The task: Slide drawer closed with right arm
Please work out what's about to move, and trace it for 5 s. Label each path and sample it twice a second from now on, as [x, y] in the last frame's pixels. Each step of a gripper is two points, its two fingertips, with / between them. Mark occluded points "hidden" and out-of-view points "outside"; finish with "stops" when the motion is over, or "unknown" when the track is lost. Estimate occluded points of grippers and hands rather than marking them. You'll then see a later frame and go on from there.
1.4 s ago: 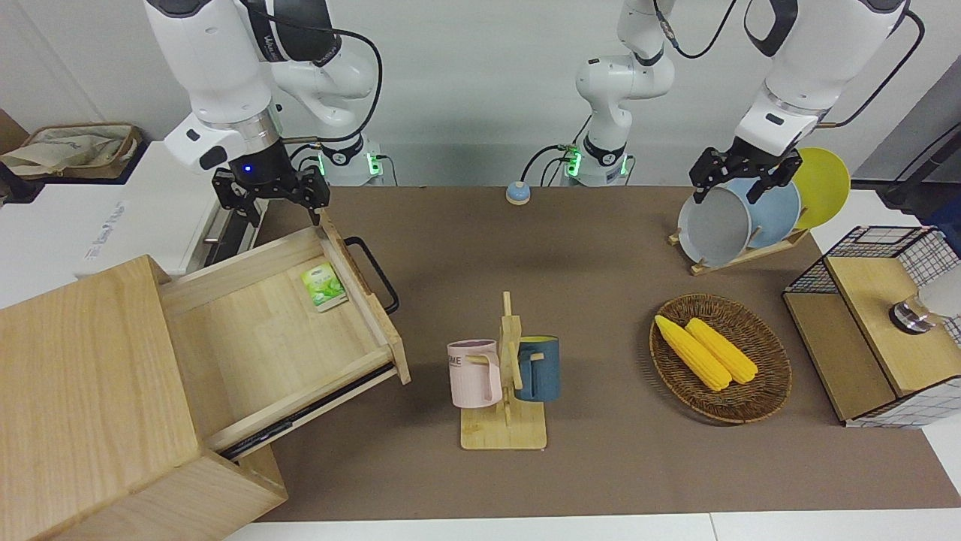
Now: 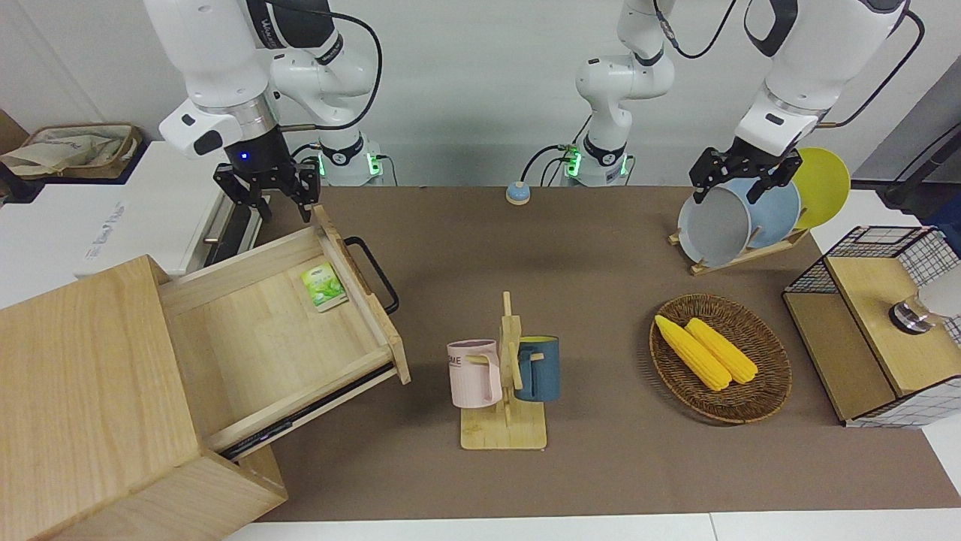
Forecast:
wooden drawer with black handle: [275, 334] [275, 334] [275, 334] [275, 334] [275, 334] [275, 334] [275, 334] [275, 334] [275, 334] [233, 354] [194, 373]
small green packet: [323, 286] [323, 286] [323, 286] [323, 286] [323, 286] [323, 286] [323, 286] [323, 286] [323, 286] [283, 305] [242, 322]
left gripper: [261, 219]/[308, 219] [277, 219]/[294, 219] [286, 199]/[292, 199] [342, 177]/[348, 177] [409, 187]/[415, 187] [422, 217]/[428, 217] [420, 254]/[426, 253] [412, 283]/[418, 281] [401, 290]/[407, 289] [352, 317]/[358, 315] [314, 335]/[320, 334]

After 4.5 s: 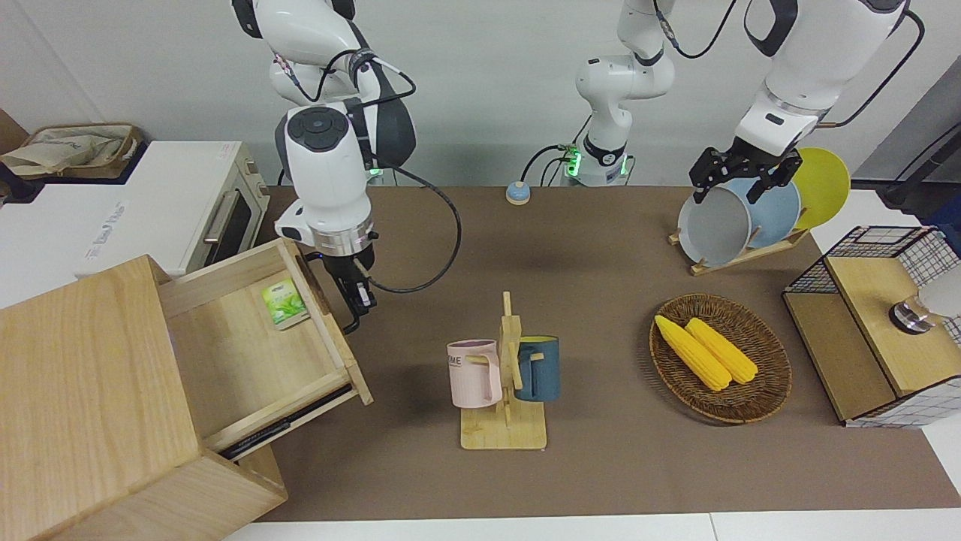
wooden drawer with black handle: [236, 353] [196, 371] [157, 391] [131, 403] [119, 409] [112, 413] stops
small green packet: [285, 304] [244, 320] [204, 339] hidden hidden hidden hidden hidden hidden hidden hidden
left gripper: [354, 316]/[360, 314] [316, 334]/[322, 332] [276, 345]/[282, 343] [251, 350]/[257, 349] [241, 353]/[247, 352] [235, 356]/[241, 354] [234, 356]/[240, 355] [320, 312]/[326, 311] [329, 283]/[335, 282] [307, 240]/[314, 240] [300, 230]/[311, 230]

